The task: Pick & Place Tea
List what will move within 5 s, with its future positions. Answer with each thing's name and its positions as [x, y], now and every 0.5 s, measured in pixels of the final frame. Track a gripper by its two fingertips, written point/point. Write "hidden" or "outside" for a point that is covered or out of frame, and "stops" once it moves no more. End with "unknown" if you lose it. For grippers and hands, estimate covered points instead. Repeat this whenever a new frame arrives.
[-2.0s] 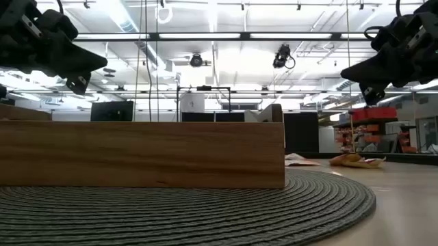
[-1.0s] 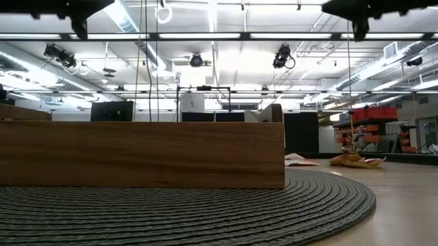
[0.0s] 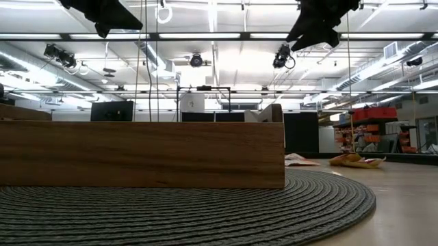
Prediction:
yellow tea packet: [291, 158] [291, 158] [291, 158] [291, 158] [291, 158] [291, 158] [292, 158] [274, 127] [244, 75] [230, 52] [226, 48]
robot's left gripper: [142, 28]/[142, 28] [143, 26]/[144, 26] [138, 38]/[138, 37] [137, 38]/[137, 37] [126, 58]/[126, 57] [124, 62]/[125, 61] [124, 62]/[125, 61] [124, 62]/[125, 61] [151, 18]/[151, 18] [183, 22]/[182, 22] [199, 25]/[196, 27]
robot's right gripper: [286, 42]/[291, 50] [290, 77]/[296, 83] [295, 103]/[301, 106] [298, 131]/[306, 132] [295, 130]/[303, 132] [291, 142]/[300, 144] [293, 158]/[302, 159] [292, 152]/[293, 152] [246, 84]/[246, 84] [234, 55]/[234, 55] [231, 63]/[231, 63]

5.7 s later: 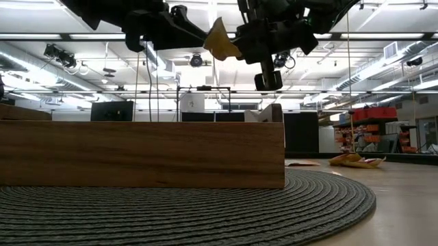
yellow tea packet: [221, 42] [220, 45] [220, 47] [214, 52] [173, 49] [132, 35] [99, 54] [68, 81] [61, 89] [62, 105] [53, 117]
robot's left gripper: [210, 38]/[203, 43] [211, 33]/[206, 36] [211, 44]/[209, 45] [208, 53]/[208, 53] [165, 48]/[165, 48] [125, 20]/[125, 20] [101, 39]/[101, 39] [70, 64]/[70, 64] [63, 71]/[63, 71] [61, 93]/[61, 93] [63, 94]/[61, 93]
robot's right gripper: [223, 50]/[223, 50] [222, 53]/[222, 53] [223, 54]/[223, 54] [220, 54]/[221, 58] [218, 43]/[223, 62] [223, 43]/[225, 60] [242, 50]/[241, 60] [252, 62]/[251, 66] stops

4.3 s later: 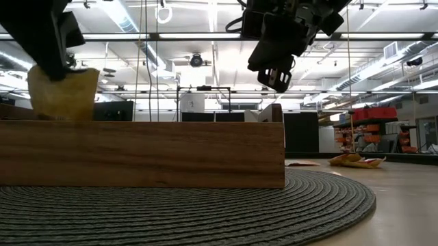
yellow tea packet: [63, 100] [60, 113] [41, 123] [41, 126] [40, 128] stops
yellow tea packet: hidden hidden hidden hidden hidden hidden hidden [224, 83] [224, 56] [220, 28] [220, 28]
robot's left gripper: [63, 82]/[63, 82] [61, 94]/[61, 94] [65, 96]/[58, 92] [66, 89]/[48, 75] [99, 49]/[95, 35] [106, 35]/[103, 23] [106, 36]/[102, 24] [133, 43]/[135, 35] [197, 28]/[205, 17] [209, 25]/[215, 13] [204, 25]/[210, 12]
robot's right gripper: [250, 64]/[250, 69] [250, 64]/[250, 69] [251, 65]/[250, 69] [248, 74]/[246, 85] [252, 142]/[250, 146] [250, 165]/[249, 166] [248, 165]/[248, 165] [238, 115]/[238, 115] [232, 57]/[232, 57] [229, 33]/[229, 33] [229, 36]/[229, 36]

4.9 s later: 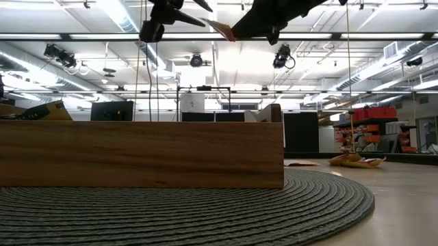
yellow tea packet: [220, 28] [220, 28] [221, 28] [220, 22] hidden [107, 27] [84, 60] [62, 93] [63, 105] [67, 115] [51, 113]
robot's left gripper: [204, 26]/[211, 13] [204, 27]/[211, 14] [207, 22]/[208, 21] [207, 19]/[207, 18] outside outside [70, 43]/[70, 43] [45, 82]/[45, 82] [51, 89]/[51, 89] [49, 100]/[48, 100] [27, 98]/[24, 97]
robot's right gripper: [229, 36]/[229, 36] [229, 35]/[229, 35] [229, 35]/[229, 35] [230, 31]/[231, 36] outside/[250, 14] outside [253, 11]/[254, 29] [247, 17]/[248, 31] [247, 17]/[248, 31] [248, 19]/[249, 32] [250, 22]/[251, 35]

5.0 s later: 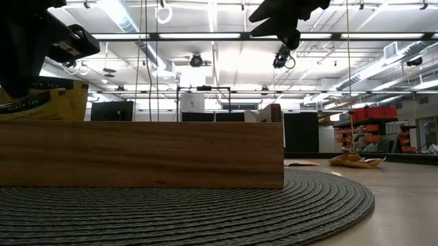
yellow tea packet: [51, 113] [64, 123] [70, 128] stops
yellow and red tea packet: [364, 163] [364, 163] [364, 163] [364, 163] [364, 163] [359, 163] [366, 163] [381, 163] stops
robot's left gripper: [27, 98]/[24, 97] [48, 79]/[13, 59] [86, 65]/[70, 47] [139, 62]/[142, 52] [174, 50]/[179, 39] [177, 54]/[182, 45] [177, 57]/[183, 48] [178, 56]/[184, 47] [184, 54]/[190, 46] [190, 49]/[196, 40] [190, 49]/[196, 40]
robot's right gripper: [250, 22]/[251, 35] [250, 26]/[252, 39] [290, 84]/[298, 89] [343, 140]/[355, 141] [350, 159]/[370, 161] [348, 162]/[364, 165] [357, 170]/[358, 170] [316, 130]/[316, 130] [330, 127]/[334, 129] [336, 145]/[350, 152] [351, 171]/[359, 172]

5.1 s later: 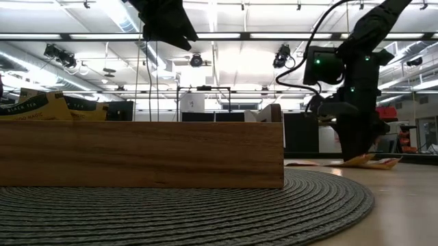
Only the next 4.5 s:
yellow tea packet: [351, 161] [340, 143] [303, 78] [266, 13] [253, 0] [250, 0] [250, 0] hidden [154, 5] [116, 8]
robot's left gripper: [190, 49]/[196, 40] [190, 49]/[196, 40] [209, 21]/[207, 19] outside outside outside outside outside outside outside
robot's right gripper: [352, 171]/[358, 172] [337, 144]/[338, 144] [258, 25]/[258, 25] outside outside outside outside outside [242, 8]/[241, 22] [246, 29]/[246, 41]

